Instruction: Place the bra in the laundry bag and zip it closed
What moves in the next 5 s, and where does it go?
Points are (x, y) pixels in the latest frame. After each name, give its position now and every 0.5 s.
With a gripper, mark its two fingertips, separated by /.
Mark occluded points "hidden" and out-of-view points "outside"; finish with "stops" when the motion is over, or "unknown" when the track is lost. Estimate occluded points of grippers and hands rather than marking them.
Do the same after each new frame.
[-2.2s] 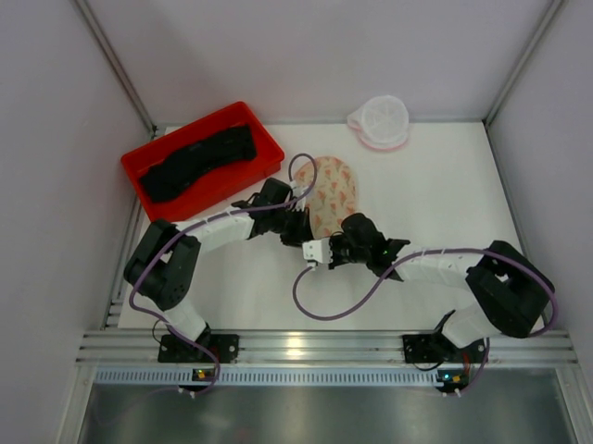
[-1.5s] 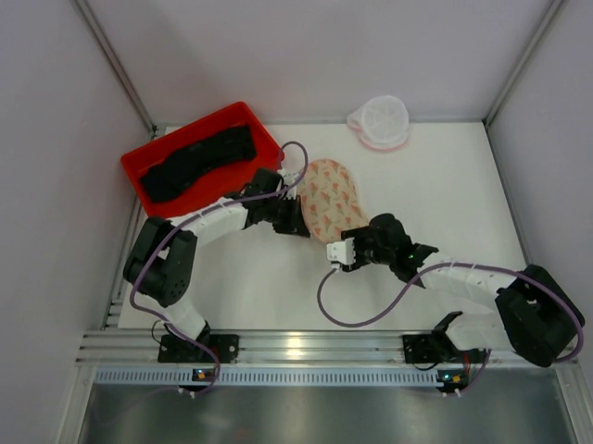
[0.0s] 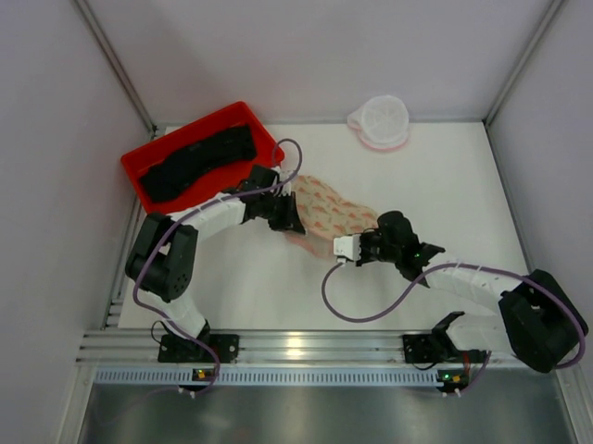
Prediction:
floral patterned laundry bag: (331, 213) (324, 220) (321, 223) (322, 223) (330, 220) (339, 215) (344, 214) (351, 220) (346, 217) (354, 215) (357, 214)
robot's left gripper: (304, 232)/(304, 232) (314, 242)/(314, 242) (316, 242)/(316, 242) (313, 243)/(313, 243) (297, 240)/(297, 240) (307, 247)/(307, 247) (313, 248)/(313, 248) (306, 245)/(306, 245) (295, 241)/(295, 241) (312, 253)/(312, 253) (316, 253)/(316, 253)
robot's right gripper: (349, 242)/(349, 238) (343, 238)/(344, 222) (333, 251)/(332, 235) (330, 242)/(330, 241) (351, 234)/(351, 234) (344, 238)/(344, 221) (322, 252)/(321, 240) (326, 243)/(326, 242) (348, 250)/(347, 237) (328, 255)/(327, 235) (329, 259)/(328, 252)

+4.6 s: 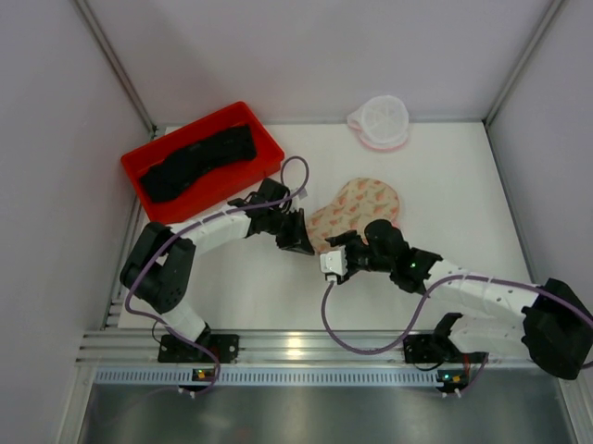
floral patterned laundry bag: (357, 215) (358, 214) (354, 215) (338, 209) (335, 207) (335, 208) (335, 211) (340, 215) (390, 209) (440, 203) (453, 175)
robot's left gripper: (314, 253)/(314, 253) (315, 252)/(315, 252) (304, 243)/(304, 243) (319, 257)/(319, 257) (326, 254)/(326, 254) (326, 254)/(326, 254) (310, 246)/(310, 246) (303, 238)/(308, 237) (295, 224)/(317, 225) (289, 219)/(311, 224) (281, 213)/(303, 217)
robot's right gripper: (327, 260)/(325, 240) (329, 253)/(328, 252) (340, 256)/(340, 255) (356, 246)/(357, 229) (343, 261)/(340, 239) (338, 257)/(337, 250) (340, 250)/(340, 250) (350, 256)/(350, 255) (392, 249)/(392, 249) (431, 248)/(432, 247) (440, 213)/(440, 212)

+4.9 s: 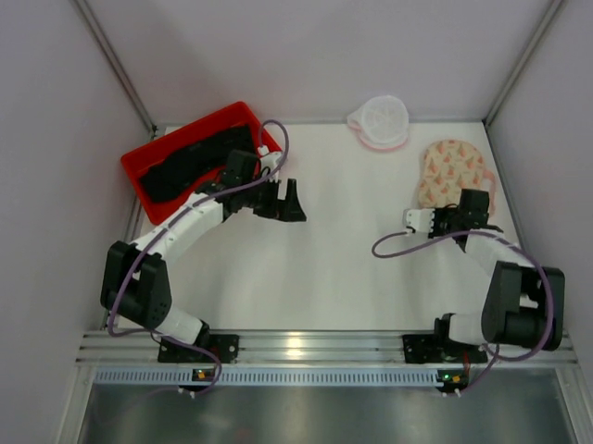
white mesh laundry bag with pink trim: (381, 122) (381, 122) (381, 122) (381, 122) (381, 122) (377, 127) (369, 142) (358, 160) (344, 175) (330, 191) (325, 195)
robot's left gripper: (282, 214)/(305, 218) (271, 207)/(293, 210) (259, 164)/(283, 170) (249, 169)/(270, 168) (234, 173)/(252, 167) (235, 173)/(253, 166) (226, 165)/(247, 162) (226, 173)/(248, 174) (273, 198)/(291, 196) (270, 204)/(289, 201) (284, 190)/(299, 190)
robot's right gripper: (439, 215)/(439, 214) (451, 213)/(452, 187) (427, 163)/(443, 129) (390, 161)/(393, 142) (380, 159)/(381, 146) (378, 154)/(378, 154) (369, 145)/(369, 145) (350, 188)/(350, 188) (316, 161)/(316, 161) (319, 162)/(334, 163) (346, 181)/(362, 178)

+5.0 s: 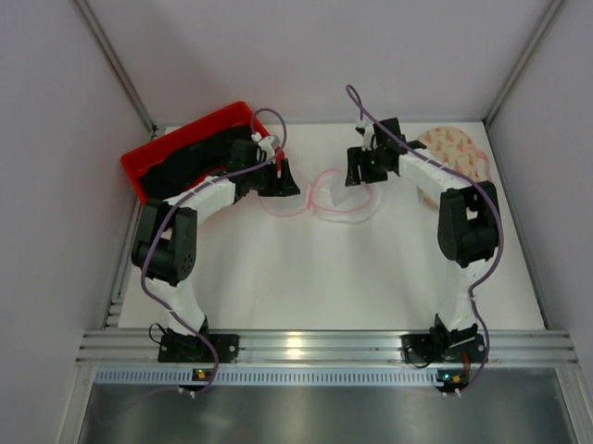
black bra: (197, 162) (197, 162) (197, 162) (197, 162) (197, 162) (198, 161) (203, 159) (206, 155) (208, 150) (202, 128) (216, 160)
robot's left gripper: (284, 192)/(299, 192) (283, 228)/(300, 230) (220, 121)/(246, 123) (215, 150)/(235, 151) (230, 140)/(250, 146) (231, 137)/(252, 141) (236, 141)/(248, 142) (242, 135)/(242, 135) (233, 108)/(233, 108) (180, 74)/(180, 74) (187, 120)/(187, 120)
robot's right gripper: (347, 184)/(363, 182) (350, 208)/(373, 206) (369, 148)/(400, 137) (370, 173)/(397, 162) (369, 178)/(395, 167) (368, 183)/(393, 173) (366, 186)/(391, 176) (366, 186)/(391, 176) (366, 185)/(392, 175) (374, 180)/(401, 169) (380, 188)/(407, 175)

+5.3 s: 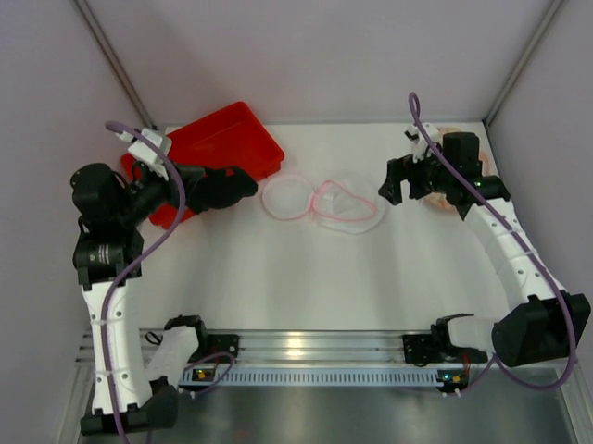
black bra: (219, 188) (246, 227) (296, 252) (305, 261) (300, 261) (296, 260) (296, 260) (301, 260) (312, 262) (320, 265) (321, 264)
robot's left gripper: (203, 167)/(203, 167) (282, 241)/(282, 241) (358, 265)/(358, 265) (363, 255)/(363, 255) (302, 261)/(312, 264) (233, 226)/(243, 225) (226, 250)/(234, 248) (233, 232)/(233, 232) (291, 249)/(291, 249) (296, 239)/(303, 242) (258, 242)/(262, 242)
robot's right gripper: (380, 191)/(408, 179) (384, 200)/(411, 188) (393, 208)/(422, 197) (397, 210)/(426, 199) (391, 222)/(416, 209) (390, 225)/(415, 212) (391, 225)/(415, 212) (391, 225)/(416, 212) (391, 225)/(416, 213) (390, 228)/(415, 216) (387, 239)/(412, 232)

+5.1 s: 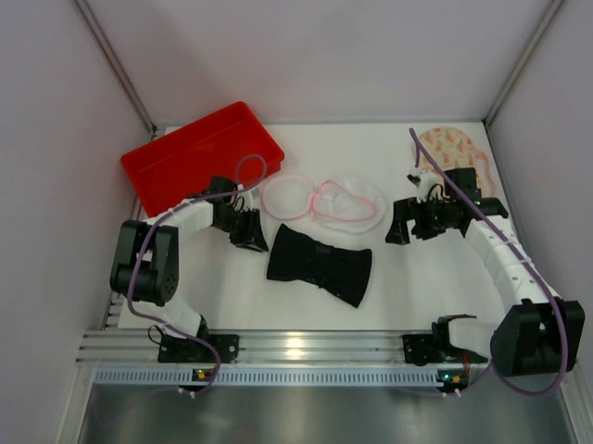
black bra: (321, 264) (324, 265) (324, 265) (324, 265) (324, 264) (310, 254) (310, 249) (319, 253) (321, 259) stops
robot's left gripper: (263, 250)/(268, 249) (273, 252)/(276, 251) (269, 250)/(273, 247) (273, 255)/(276, 251) (276, 251)/(276, 250) (268, 233)/(268, 233) (279, 229)/(279, 229) (307, 242)/(307, 242) (329, 265)/(329, 265) (333, 258)/(334, 260) (304, 250)/(311, 256)
robot's right gripper: (387, 239)/(412, 232) (388, 239)/(413, 232) (388, 239)/(413, 232) (388, 239)/(413, 232) (388, 239)/(413, 232) (388, 239)/(413, 232) (387, 239)/(412, 232) (387, 238)/(412, 231) (388, 238)/(413, 231) (388, 236)/(413, 231) (370, 250)/(383, 256)

